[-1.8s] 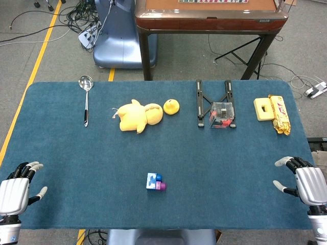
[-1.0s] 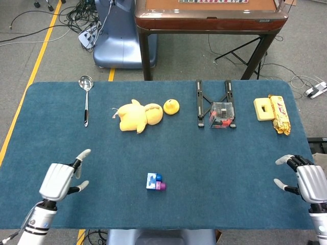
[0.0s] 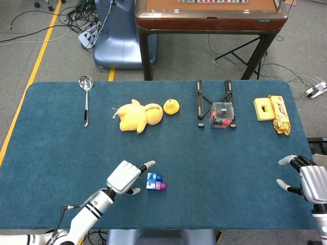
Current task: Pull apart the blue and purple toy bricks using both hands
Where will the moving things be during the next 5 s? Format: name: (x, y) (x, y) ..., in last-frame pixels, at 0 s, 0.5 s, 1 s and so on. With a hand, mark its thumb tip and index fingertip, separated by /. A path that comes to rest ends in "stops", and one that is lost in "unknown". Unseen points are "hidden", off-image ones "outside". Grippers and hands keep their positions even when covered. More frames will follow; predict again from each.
left robot hand: (139, 189)/(154, 162) (146, 191)/(161, 164) (149, 191)/(162, 163) (148, 187)/(160, 160) (148, 186)/(161, 163) (147, 186)/(160, 165) (146, 186)/(158, 167) (146, 187)/(157, 168) (146, 189)/(156, 170) (147, 190)/(156, 171) (147, 186)/(155, 167)
right robot hand: (277, 180)/(279, 163) (277, 181)/(278, 164) (275, 181)/(277, 164) (275, 181)/(276, 164) (274, 181)/(276, 164) (274, 181)/(276, 164) (274, 181)/(276, 164) (274, 181)/(276, 164) (274, 181)/(275, 164) (273, 180)/(274, 164) (260, 177)/(260, 160)

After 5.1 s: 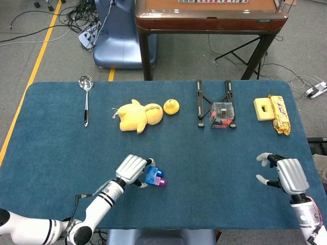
blue toy brick: (153, 175) (151, 166) (151, 158) (154, 157) (159, 153) (162, 151) (165, 152) stops
purple toy brick: (160, 182) (159, 171) (160, 163) (163, 160) (168, 154) (171, 153) (175, 153) stops
left robot hand: (147, 185)/(154, 165) (146, 177)/(151, 156) (147, 169)/(150, 149) (152, 168)/(152, 148) (157, 164)/(156, 143) (160, 162)/(158, 141) (163, 163)/(161, 141) stops
right robot hand: (257, 176)/(257, 159) (229, 171)/(229, 156) (210, 168)/(210, 154) (198, 165)/(198, 150) (189, 161)/(189, 145) (185, 156)/(185, 141) (184, 155)/(184, 140) (184, 155)/(183, 140) (183, 155)/(182, 141) (182, 155)/(182, 143) (182, 155)/(182, 146)

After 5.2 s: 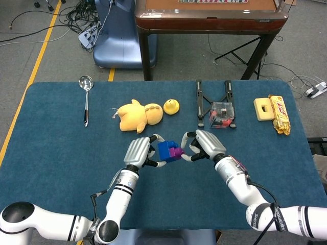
blue toy brick: (167, 151) (167, 151) (167, 151) (168, 152) (168, 152) (167, 152) (163, 153) (155, 158) (149, 163) stops
purple toy brick: (176, 153) (177, 153) (177, 153) (178, 153) (178, 153) (179, 153) (184, 152) (197, 151) (206, 154) (198, 159) (198, 158)
left robot hand: (166, 162)/(163, 141) (166, 162)/(164, 141) (166, 162)/(164, 141) (167, 163)/(165, 141) (167, 163)/(165, 141) (166, 163)/(164, 142) (161, 164)/(159, 143) (151, 168)/(152, 148) (144, 173)/(148, 154) (144, 176)/(147, 157) (140, 175)/(143, 152)
right robot hand: (182, 156)/(182, 148) (181, 156)/(182, 148) (181, 158)/(180, 145) (180, 157)/(179, 146) (179, 156)/(179, 146) (180, 156)/(180, 146) (185, 155)/(185, 146) (197, 155)/(197, 146) (207, 158)/(206, 145) (207, 162)/(201, 132) (209, 162)/(204, 127)

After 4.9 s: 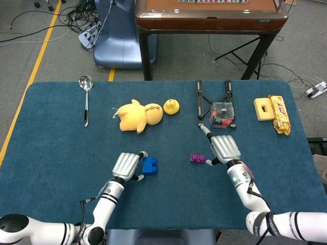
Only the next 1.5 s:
left robot hand: (144, 176)/(148, 156) (124, 172)/(125, 139) (76, 167)/(71, 133) (50, 171)/(41, 137)
right robot hand: (206, 161)/(201, 127) (218, 163)/(214, 127) (246, 173)/(242, 136) (262, 177)/(258, 143)

